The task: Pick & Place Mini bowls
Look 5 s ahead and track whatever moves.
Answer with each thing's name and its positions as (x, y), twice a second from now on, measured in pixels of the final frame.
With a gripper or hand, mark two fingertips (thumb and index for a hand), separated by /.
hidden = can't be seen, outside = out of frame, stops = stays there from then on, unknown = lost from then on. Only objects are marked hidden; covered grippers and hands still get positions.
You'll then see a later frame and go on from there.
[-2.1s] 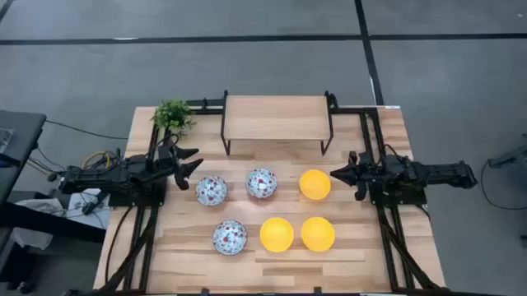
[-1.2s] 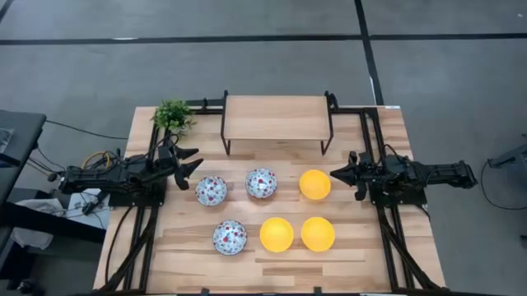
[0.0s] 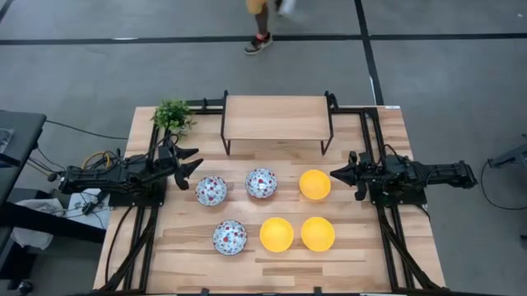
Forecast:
robot's left gripper: (201, 150)/(204, 160) (200, 149)/(203, 159) (201, 151)/(203, 160) (200, 154)/(199, 162) (220, 156)/(223, 165) (211, 167)/(217, 173) (213, 169)/(218, 175) (213, 167)/(218, 172) (206, 177)/(214, 180) (198, 185)/(205, 187) (194, 189)/(200, 191)

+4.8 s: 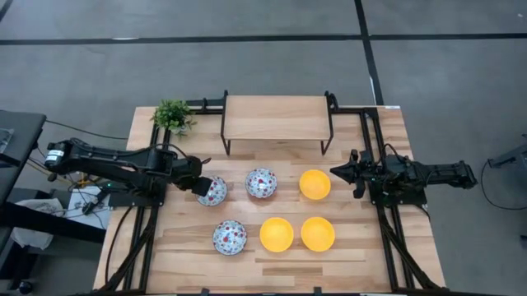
floral patterned mini bowl: (212, 191) (212, 191) (212, 191) (212, 191) (212, 192) (212, 194) (214, 193) (218, 191) (227, 179) (242, 160) (255, 142)
robot's left gripper: (197, 188)/(204, 191) (194, 188)/(200, 190) (193, 190)/(200, 192) (195, 190)/(201, 192) (197, 190)/(199, 191) (198, 191)/(199, 191) (201, 188)/(201, 188) (202, 187)/(202, 187) (216, 181)/(216, 181) (231, 163)/(231, 163) (244, 136)/(244, 136)
robot's right gripper: (330, 170)/(330, 170) (330, 171)/(330, 171) (330, 171)/(330, 171) (330, 171)/(330, 171) (330, 171)/(330, 171) (330, 171)/(330, 171) (330, 170)/(330, 170) (330, 169)/(330, 169) (332, 166)/(332, 166) (326, 157)/(326, 157) (298, 150)/(298, 150)

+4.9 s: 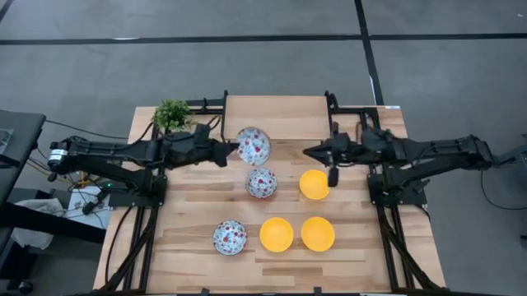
floral patterned mini bowl: (253, 146) (266, 126) (276, 111) (276, 109) (276, 108) (276, 107) (276, 107) (277, 109) (279, 115) (285, 119) (287, 119)
robot's left gripper: (240, 142)/(240, 142) (254, 121)/(254, 121) (261, 104)/(261, 104) (260, 102)/(260, 102) (260, 101)/(260, 101) (260, 102)/(260, 102) (260, 102)/(260, 102) (261, 103)/(261, 104) (262, 103)/(264, 105) stops
robot's right gripper: (302, 151)/(302, 151) (301, 131)/(301, 130) (301, 119)/(306, 113) (296, 112)/(301, 107) (292, 107)/(297, 102) (292, 105)/(296, 102) (294, 104)/(294, 104) stops

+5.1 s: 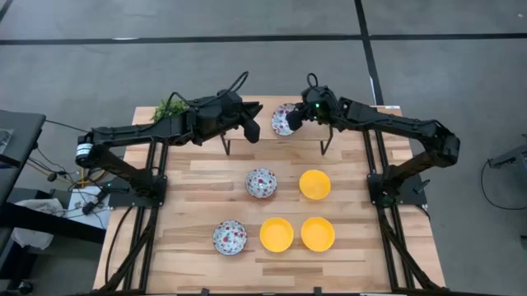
yellow block: hidden hidden hidden hidden hidden hidden hidden hidden (82, 81) (90, 70) (91, 67)
robot's left gripper: (260, 103)/(263, 105) (257, 101)/(259, 103) (249, 116)/(251, 118) (237, 126)/(239, 129) (235, 123)/(238, 126) (233, 134)/(236, 136) (210, 133)/(211, 135) stops
robot's right gripper: (295, 105)/(295, 105) (304, 104)/(304, 104) (301, 105)/(301, 105) (305, 124)/(309, 121) (313, 116)/(319, 114) (312, 113)/(317, 111) (306, 111)/(310, 110) stops

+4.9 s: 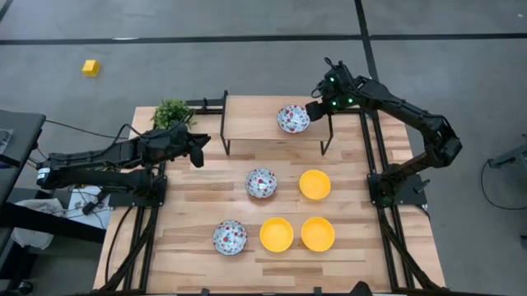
human hand: outside outside outside outside outside (53, 45)/(63, 45) (89, 67)/(97, 64) outside outside outside outside

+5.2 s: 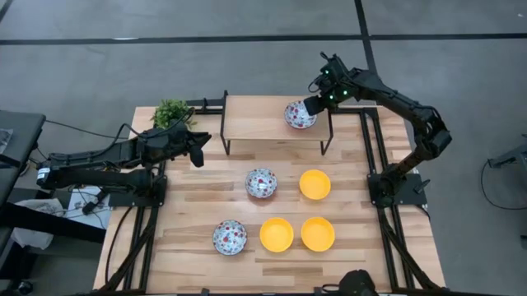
robot's left gripper: (210, 133)/(212, 135) (210, 133)/(212, 135) (213, 142)/(214, 144) (216, 159)/(217, 162) (218, 175)/(218, 177) (219, 212)/(221, 214) (219, 226)/(222, 226) (224, 225)/(226, 225) (222, 223)/(224, 224) (223, 223)/(225, 224) (230, 218)/(233, 218)
robot's right gripper: (309, 108)/(312, 107) (311, 96)/(313, 95) (310, 109)/(312, 107) (312, 135)/(313, 132) (316, 149)/(317, 146) (327, 152)/(327, 149) (343, 155)/(343, 151) (347, 160)/(347, 157) stops

